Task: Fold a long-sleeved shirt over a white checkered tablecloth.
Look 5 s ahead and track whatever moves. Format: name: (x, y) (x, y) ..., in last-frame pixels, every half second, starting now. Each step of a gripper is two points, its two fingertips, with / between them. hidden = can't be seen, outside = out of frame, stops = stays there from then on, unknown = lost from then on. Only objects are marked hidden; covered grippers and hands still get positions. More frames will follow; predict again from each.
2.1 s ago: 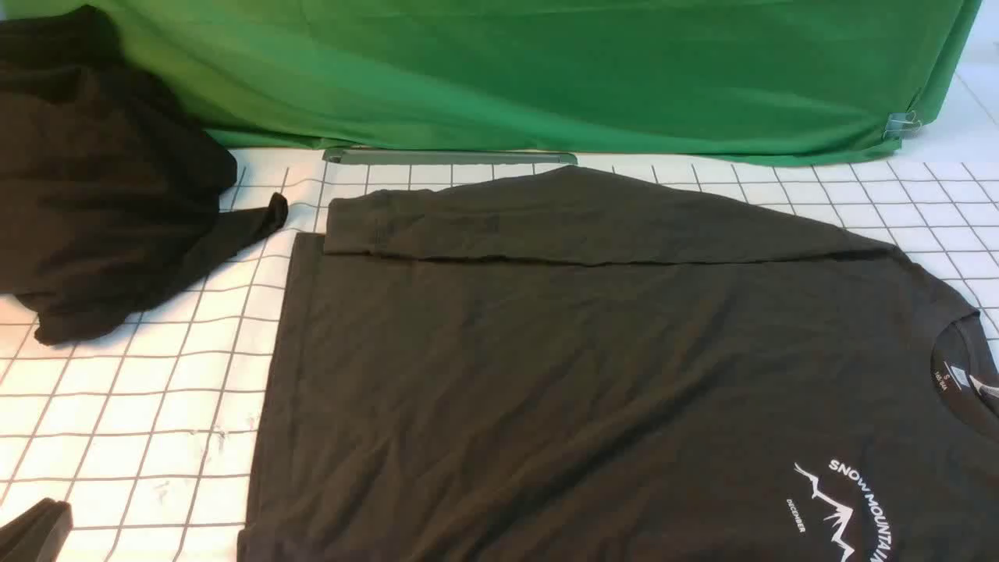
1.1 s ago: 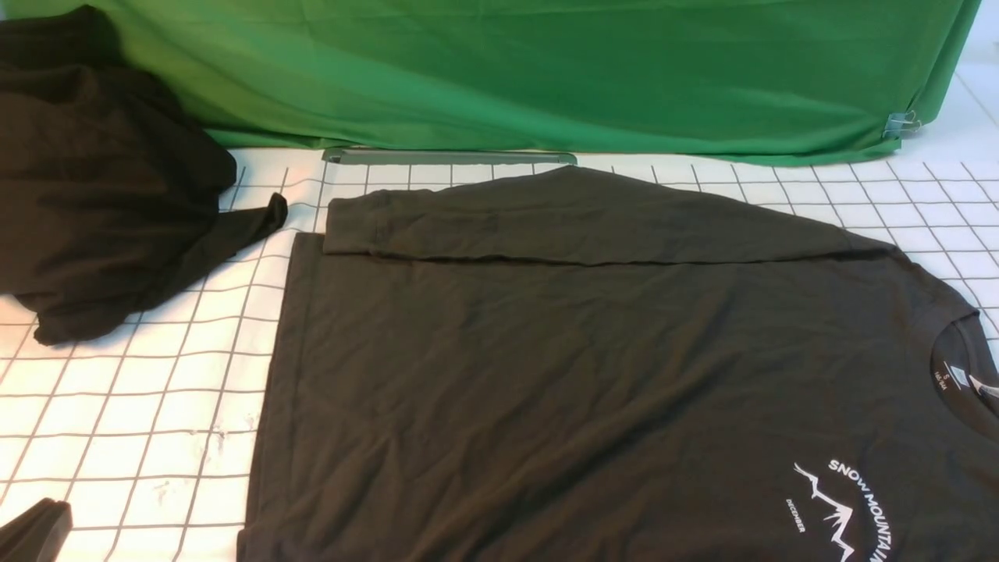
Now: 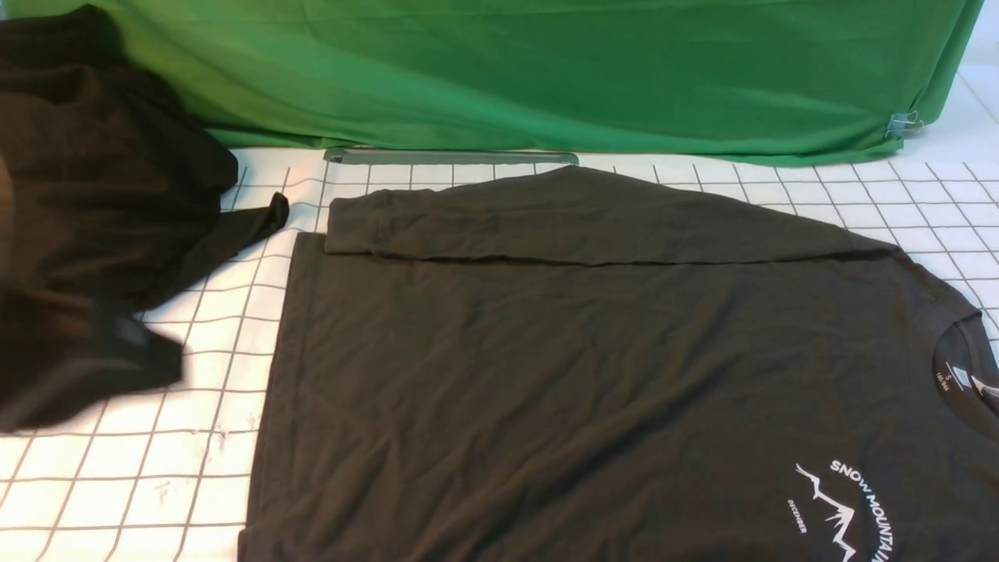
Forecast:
robot's left gripper: (158, 354)/(159, 354) outside outside outside outside (309, 284)/(311, 285) (296, 312)/(298, 312) (313, 286)/(315, 287) (312, 285)/(314, 286) (310, 295)/(313, 295) (312, 293)/(314, 294)
robot's right gripper: outside outside (884, 461)/(886, 460) (883, 461)/(886, 459) (881, 456)/(884, 454) (872, 428)/(876, 425) (885, 492)/(890, 489) outside outside outside outside

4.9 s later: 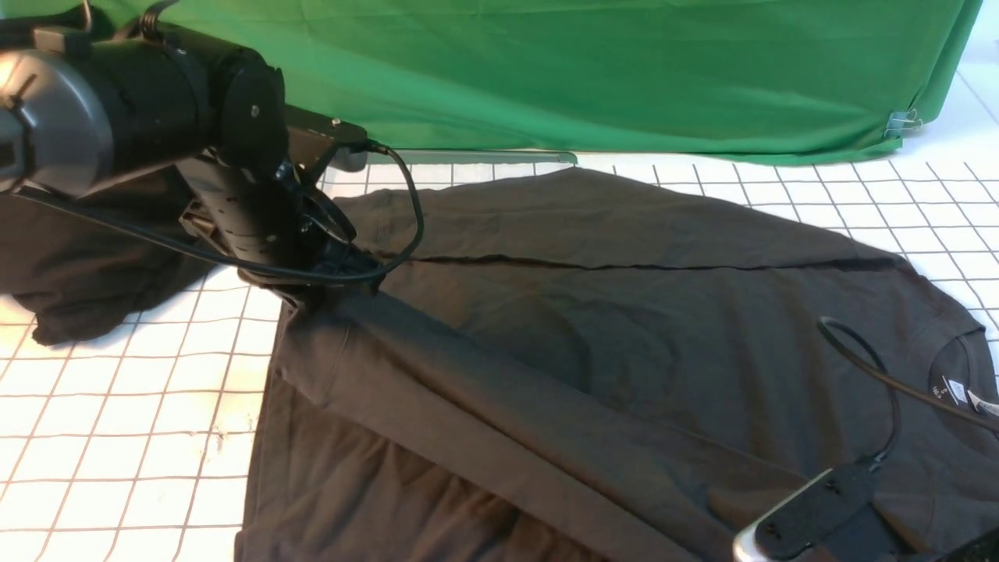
black long-sleeved shirt: (615, 390) (615, 391) (615, 392) (615, 392) (615, 392) (615, 392) (616, 397) (618, 404) (616, 414) stops
robot's left gripper: (311, 296)/(313, 297) (316, 292)/(318, 293) (312, 266)/(330, 274) (288, 217)/(340, 222) (317, 231)/(363, 231) (335, 243)/(351, 243) (331, 208)/(334, 208) (304, 253)/(308, 253) (241, 466)/(245, 467) (243, 498)/(283, 501) (292, 530)/(310, 533)
robot's right gripper: outside outside outside outside outside outside outside (918, 470)/(919, 469) (922, 452)/(922, 452) (912, 455)/(912, 454) (947, 282)/(947, 282)

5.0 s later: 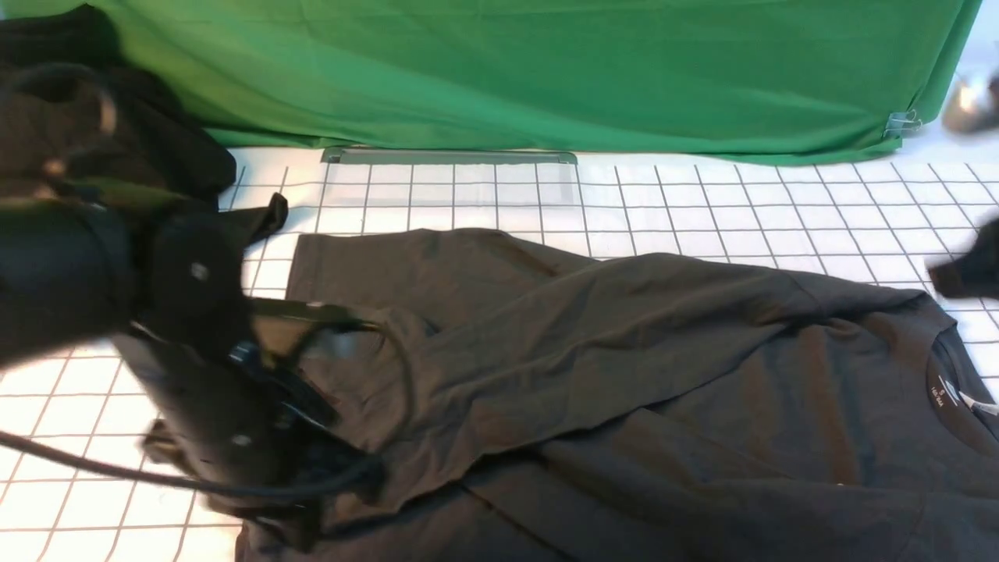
robot's left gripper: (292, 530)/(310, 533) (401, 532)/(402, 532) (420, 479)/(420, 479) (461, 522)/(461, 522) (457, 502)/(457, 502) (415, 508)/(415, 508) (419, 420)/(419, 420) (425, 551)/(425, 551) outside outside outside
robot's right gripper: (947, 282)/(947, 282) (635, 179)/(658, 166) (545, 270)/(545, 270) (542, 270)/(542, 269) (597, 230)/(599, 229) (644, 175)/(645, 174) (754, 193)/(754, 193) (912, 210)/(912, 210) (928, 473)/(928, 473) (903, 481)/(903, 481) outside

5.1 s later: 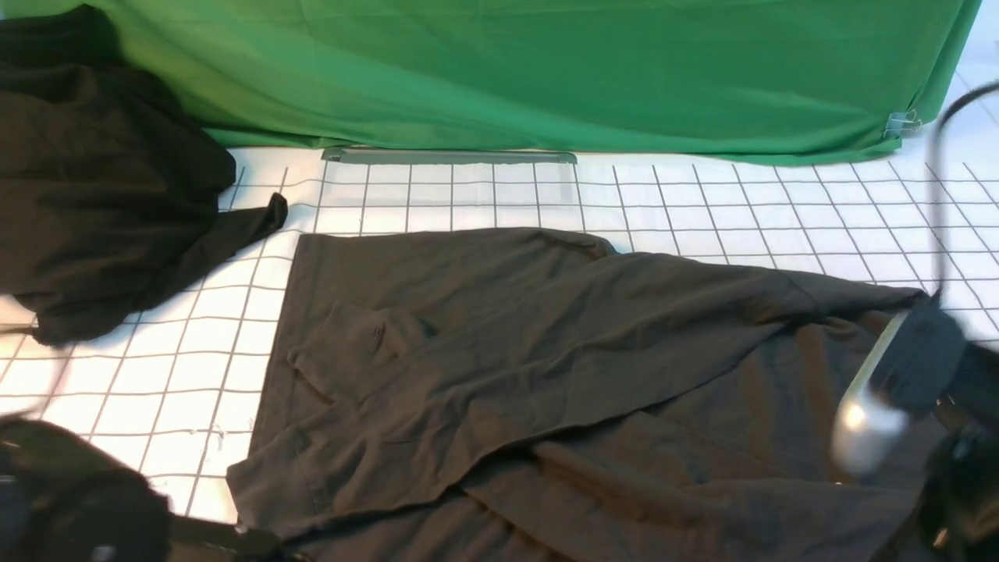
black long-sleeved shirt: (613, 417) (612, 418) (610, 426) (594, 421) (581, 383) (581, 357) (582, 353) (584, 349) (586, 348) stops
robot's left gripper: outside outside outside (123, 548)/(129, 549) (220, 287)/(223, 286) (261, 224)/(264, 224) (227, 200)/(263, 196) (331, 239)/(332, 239) (371, 387)/(372, 387) stops
robot's right gripper: outside outside outside outside (781, 323)/(783, 321) (700, 253)/(702, 251) (687, 209)/(719, 189) (904, 202)/(904, 202) (898, 316)/(938, 314) (899, 321)/(900, 321) (925, 260)/(939, 258)

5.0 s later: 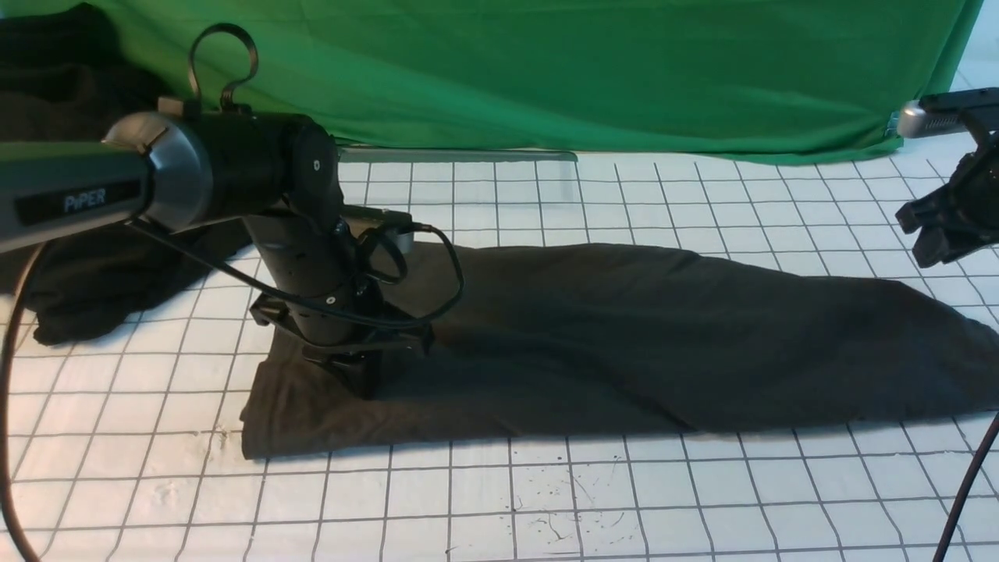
black long-sleeved shirt: (593, 345) (593, 345) (593, 345) (590, 345) (590, 345) (590, 345) (590, 345) (615, 345) (656, 345) (658, 341) (619, 336)
robot's left gripper: (371, 387)/(372, 387) (364, 281)/(365, 281) (338, 383)/(338, 383) (320, 382)/(321, 382) (365, 381)/(366, 381) (403, 407)/(404, 407) (402, 409)/(402, 409) (402, 408)/(403, 408) (377, 414)/(378, 414) (330, 410)/(331, 410) (247, 358)/(248, 358)
robot's right gripper: (921, 258)/(941, 255) (922, 186)/(924, 186) (851, 317)/(851, 317) (789, 280)/(789, 280) (730, 297)/(731, 296) (850, 207)/(852, 207) (980, 337)/outside (942, 357)/(969, 361) outside outside (819, 218)/(825, 218)

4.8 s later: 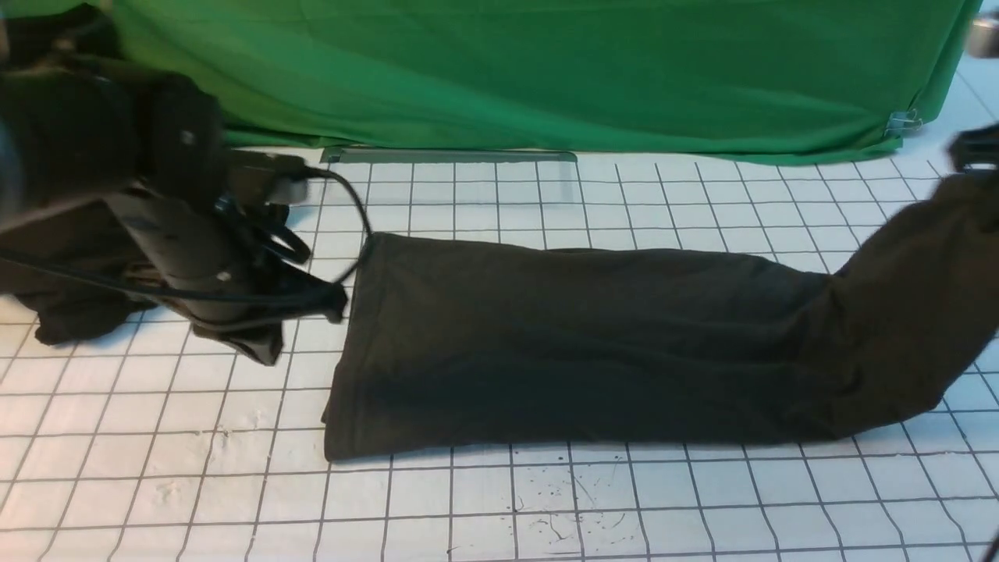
black long-sleeved shirt: (662, 334) (556, 339) (521, 347) (521, 347) (517, 348) (517, 348) (517, 348) (517, 348) (515, 347) (508, 346) (506, 348)
robot's left gripper: (273, 349)/(273, 349) (257, 358)/(258, 359) (265, 349)/(265, 349) (267, 342)/(268, 342) (396, 301)/(396, 301) (361, 403)/(362, 403) (291, 231)/(292, 231) (336, 312)/(379, 306) (372, 317)/(375, 317) (312, 273)/(314, 273) (297, 302)/(317, 301)
robot's right gripper: (982, 220)/(989, 220) (562, 222)/(568, 222) (375, 302)/(386, 301) (376, 269)/(425, 262) (625, 224)/(626, 224) (670, 412)/(670, 412) (723, 310)/(723, 309) (724, 308)/(725, 308) (722, 308)/(722, 308) (721, 308)/(721, 308) (715, 303)/(716, 303)

